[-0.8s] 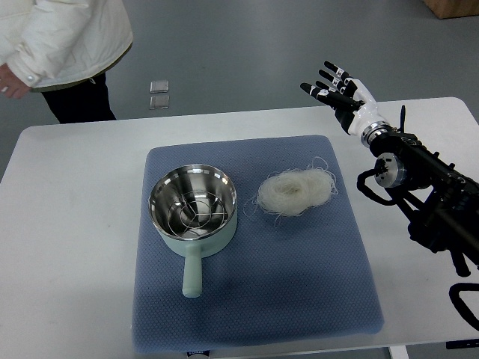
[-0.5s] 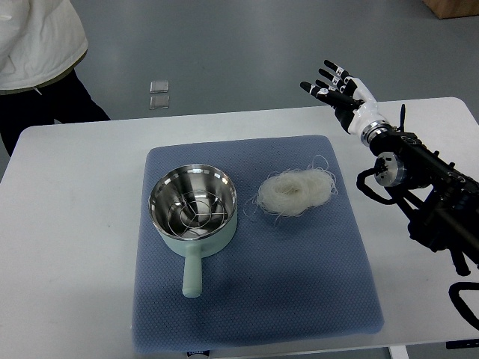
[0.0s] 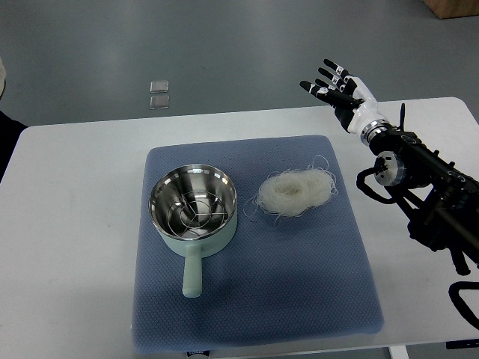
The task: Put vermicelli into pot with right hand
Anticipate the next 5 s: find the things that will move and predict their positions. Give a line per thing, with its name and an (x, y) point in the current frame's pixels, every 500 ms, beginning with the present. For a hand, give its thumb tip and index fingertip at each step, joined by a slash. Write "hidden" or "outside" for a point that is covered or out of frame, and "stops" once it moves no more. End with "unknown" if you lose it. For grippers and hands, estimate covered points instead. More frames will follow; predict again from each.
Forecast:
white vermicelli bundle: (295, 191) (295, 191) (295, 191) (295, 191) (295, 191) (295, 191) (295, 191) (295, 191) (295, 192) (285, 166) (231, 132)
black and white robot hand: (302, 84)/(317, 89) (303, 83)/(318, 88) (304, 82)/(319, 86) (301, 82)/(315, 82) (296, 111)/(294, 88) (299, 168)/(265, 127) (306, 191)/(267, 158) (307, 203)/(267, 172) (305, 206)/(274, 177) (292, 179)/(269, 150) (239, 145)/(213, 115)

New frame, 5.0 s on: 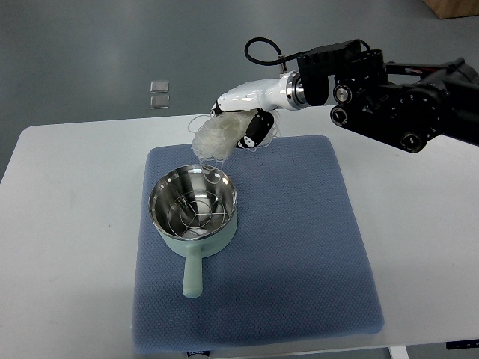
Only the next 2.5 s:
white vermicelli bundle: (231, 132) (206, 165) (188, 194) (189, 209) stops
black and white robot hand: (239, 145)/(213, 115) (219, 175)/(184, 149) (204, 196)/(163, 175) (213, 176)/(177, 157) (236, 119)/(220, 91) (284, 103)/(295, 89)

